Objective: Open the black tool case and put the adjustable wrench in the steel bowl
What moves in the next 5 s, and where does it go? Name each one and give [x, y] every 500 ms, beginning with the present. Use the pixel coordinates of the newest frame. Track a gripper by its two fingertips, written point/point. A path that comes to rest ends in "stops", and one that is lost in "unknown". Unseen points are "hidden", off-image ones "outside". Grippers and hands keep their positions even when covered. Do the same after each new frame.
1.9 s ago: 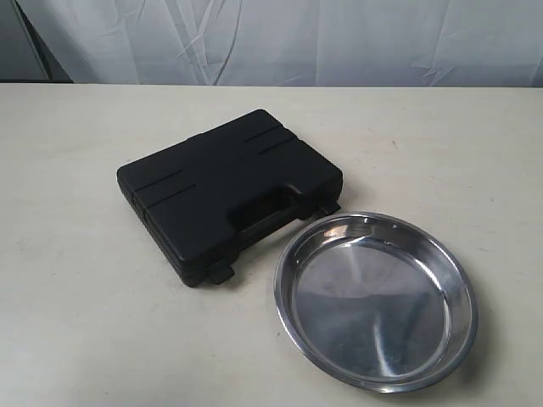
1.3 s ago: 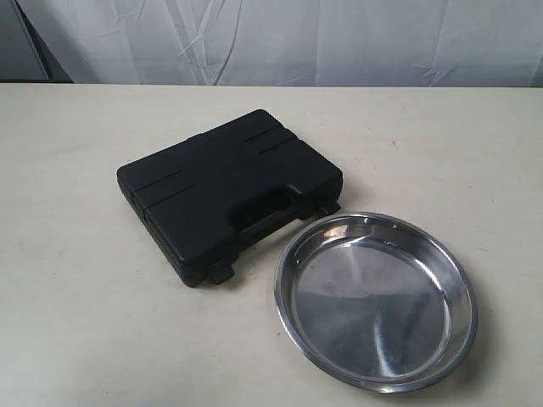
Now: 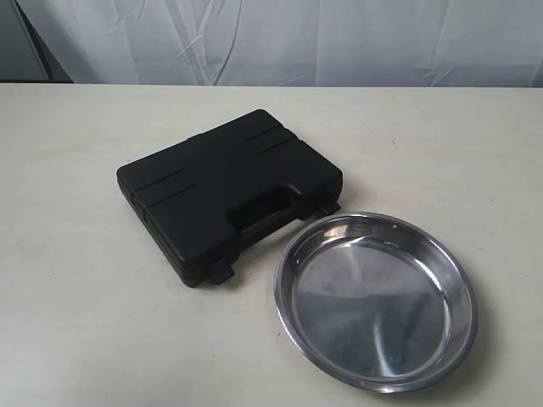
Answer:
black tool case: [230, 195] [230, 195] [230, 195] [230, 195] [231, 193] [239, 191] [251, 187] [245, 179] [232, 176] [257, 153] [270, 142]
round steel bowl: [376, 302] [376, 302] [376, 302] [376, 302] [376, 302] [376, 303] [378, 308] [381, 319] [384, 331] [390, 338] [390, 338]
black-handled adjustable wrench: hidden hidden hidden hidden hidden hidden hidden hidden [255, 196] [277, 191] [283, 184]
robot's right gripper: outside [377, 66]/[378, 65] [270, 235]/[272, 203] [267, 232]/[266, 202] [251, 248]/[248, 220] [244, 228]/[242, 208] [228, 210]/[229, 193] [216, 170]/[217, 155] [195, 131]/[195, 119] [231, 64]/[235, 53] [256, 37]/[262, 27]

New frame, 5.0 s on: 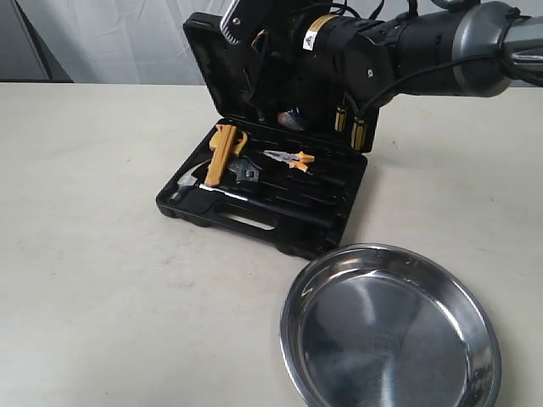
black tool case: [270, 142] [279, 134] [283, 152] [284, 159] stops
black-handled adjustable wrench: [283, 184] [286, 183] [286, 183] [286, 183] [286, 183] [286, 183] [286, 183] [286, 183] [287, 177] [289, 163] [325, 190]
robot's right gripper: [256, 37]/[262, 27] [314, 4]/[314, 4] [343, 6]/[343, 6] [309, 118]/[309, 118] [259, 162]/[259, 162] [281, 180]/[281, 180] [267, 187]/[276, 175] [269, 193]/[279, 176] [274, 193]/[280, 181] [270, 174]/[278, 162] [273, 169]/[283, 159]

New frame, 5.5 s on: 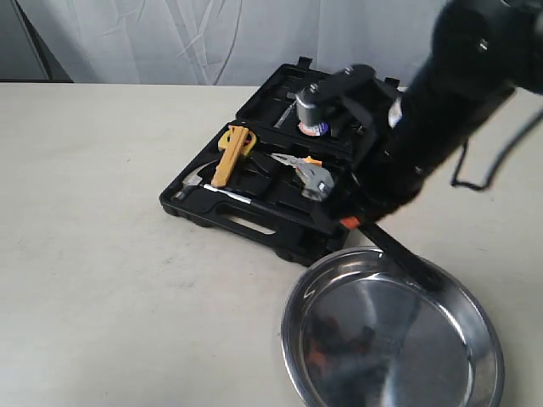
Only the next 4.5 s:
black-handled adjustable wrench: [370, 227] [411, 327] [388, 351] stops
robot's right gripper: [326, 209]/[341, 198] [384, 317]/[401, 306] [368, 324]/[399, 308] [387, 262]/[387, 262] [432, 214]/[432, 214] outside outside stops

